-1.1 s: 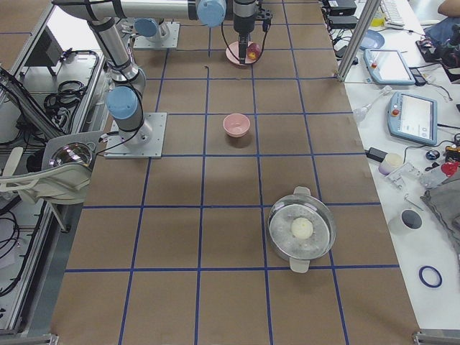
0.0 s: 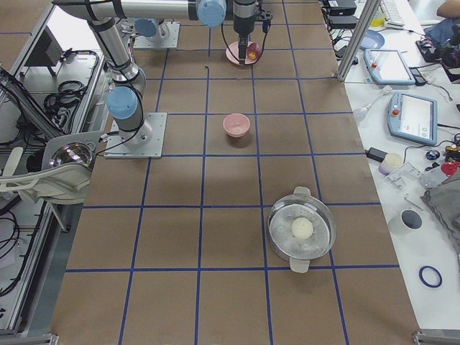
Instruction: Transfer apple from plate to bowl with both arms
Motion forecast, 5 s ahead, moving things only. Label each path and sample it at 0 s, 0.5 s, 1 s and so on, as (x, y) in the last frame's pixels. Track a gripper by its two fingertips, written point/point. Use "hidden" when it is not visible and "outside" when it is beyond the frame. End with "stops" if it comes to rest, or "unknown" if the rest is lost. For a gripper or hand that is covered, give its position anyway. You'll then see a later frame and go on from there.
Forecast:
red-yellow apple: (254, 51) (254, 51) (254, 51) (254, 51) (254, 51) (254, 51) (254, 51) (254, 51) (254, 48) (255, 43) (255, 37)
left gripper: (242, 64)/(242, 59) (242, 64)/(242, 59) (242, 64)/(242, 59) (242, 65)/(242, 60) (244, 70)/(245, 64) (245, 83)/(246, 78) (243, 119)/(244, 114) (242, 139)/(243, 134) (241, 138)/(241, 134) (239, 127)/(240, 124) (237, 116)/(238, 113)
right gripper: outside outside outside outside outside outside (254, 51)/(254, 45) (254, 54)/(254, 48) (255, 54)/(255, 47) (255, 48)/(255, 41) (256, 42)/(256, 35)

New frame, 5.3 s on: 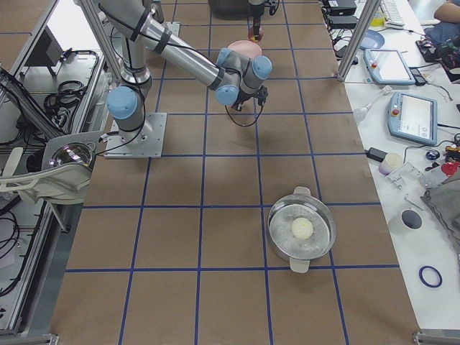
red-yellow apple: (256, 34) (256, 34) hidden hidden hidden (234, 82) (234, 90) stops
left gripper: (236, 110)/(237, 107) (236, 102)/(237, 99) (244, 102)/(245, 98) (252, 102)/(253, 97) (257, 103)/(258, 97) (255, 104)/(256, 98) (254, 107)/(255, 100) (255, 105)/(257, 98) (257, 102)/(259, 96) (256, 89)/(257, 82) (255, 74)/(255, 68)
right gripper: (256, 38)/(256, 32) (256, 38)/(256, 32) (251, 45)/(251, 38) (245, 53)/(245, 46) (240, 67)/(240, 60) (238, 86)/(237, 79) (239, 92)/(238, 85) (241, 74)/(240, 67) (243, 52)/(243, 45) outside outside

